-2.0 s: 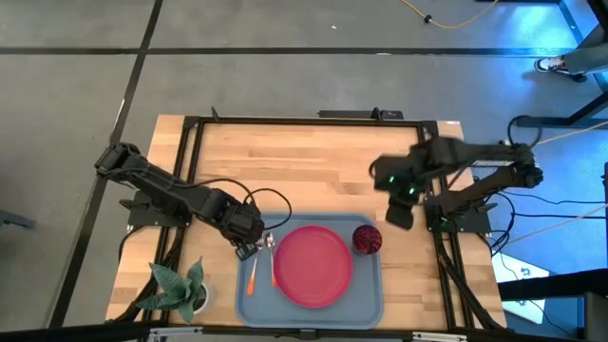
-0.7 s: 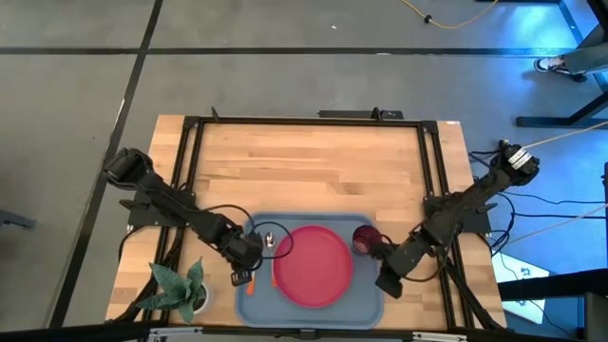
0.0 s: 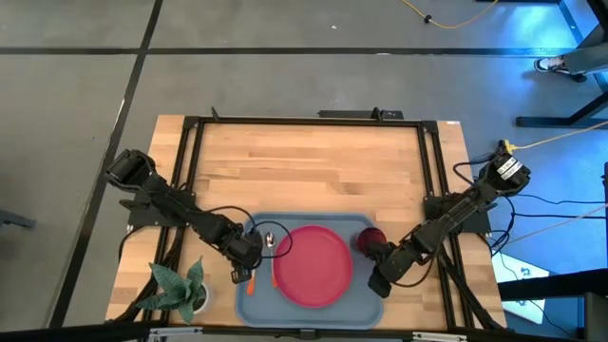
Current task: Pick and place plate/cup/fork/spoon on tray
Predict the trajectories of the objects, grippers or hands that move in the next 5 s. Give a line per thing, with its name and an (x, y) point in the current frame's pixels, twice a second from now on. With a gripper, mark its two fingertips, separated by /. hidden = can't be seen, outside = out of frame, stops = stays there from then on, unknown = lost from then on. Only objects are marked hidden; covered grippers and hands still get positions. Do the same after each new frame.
blue tray: (309, 270) (309, 270) (309, 270) (309, 270) (309, 270) (309, 268) (310, 266) (311, 262) (312, 254) (312, 244) (312, 236)
pink plate: (313, 266) (313, 266) (313, 266) (313, 266) (313, 266) (313, 265) (314, 263) (314, 259) (315, 249) (315, 240) (315, 231)
dark red cup: (370, 241) (361, 238) (356, 230) (355, 229) (354, 229) (354, 228) (354, 225) (354, 221) (352, 210) (351, 200) (351, 192)
orange-handled fork: (255, 264) (255, 264) (255, 264) (255, 264) (255, 264) (255, 263) (256, 262) (257, 260) (258, 252) (260, 244) (260, 237)
orange-handled spoon: (272, 259) (272, 259) (272, 259) (272, 259) (272, 259) (272, 258) (273, 257) (274, 254) (275, 246) (276, 238) (276, 229)
robot's left gripper: (247, 262)/(247, 262) (251, 257)/(251, 257) (251, 257)/(251, 257) (250, 257)/(250, 257) (248, 255)/(248, 255) (248, 255)/(248, 255) (248, 255)/(248, 255) (250, 250)/(250, 250) (250, 242)/(250, 242) (252, 234)/(252, 234) (251, 225)/(251, 225)
robot's right gripper: (371, 279)/(371, 279) (370, 274)/(370, 274) (365, 270)/(365, 270) (365, 273)/(365, 273) (371, 274)/(371, 274) (368, 271)/(368, 271) (370, 273)/(370, 273) (371, 261)/(371, 261) (369, 249)/(369, 248) (368, 238)/(368, 238) (368, 231)/(368, 231)

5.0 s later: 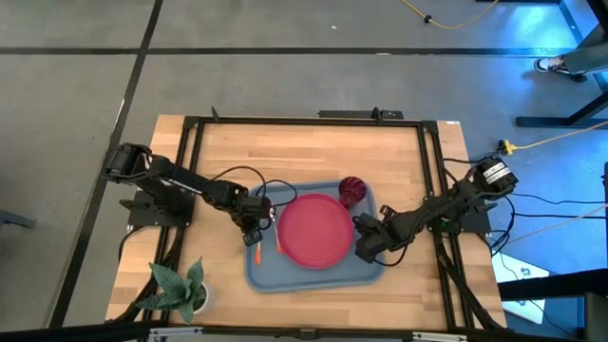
blue tray: (312, 236) (312, 230) (311, 224) (310, 219) (308, 215) stops
pink plate: (315, 231) (315, 226) (315, 220) (313, 216) (311, 211) stops
dark red cup: (351, 192) (354, 190) (355, 187) (353, 183) (352, 179) stops
orange-handled fork: (260, 237) (261, 226) (261, 218) (260, 214) (259, 209) stops
orange-handled spoon: (276, 229) (277, 221) (277, 215) (276, 210) (275, 206) stops
robot's left gripper: (251, 225)/(251, 225) (253, 217)/(253, 217) (254, 211)/(254, 211) (254, 206)/(254, 206) (256, 201)/(256, 201) (261, 197)/(261, 197) (236, 178)/(236, 178) (216, 171)/(216, 171) (217, 174)/(217, 174) (221, 186)/(221, 186) (238, 202)/(238, 202)
robot's right gripper: (368, 231)/(368, 231) (368, 230)/(368, 230) (366, 225)/(366, 225) (365, 219)/(365, 219) (364, 217)/(364, 217) (361, 211)/(361, 211) (393, 186)/(393, 186) (405, 180)/(405, 180) (408, 188)/(408, 188) (399, 214)/(399, 214) (393, 224)/(393, 224)

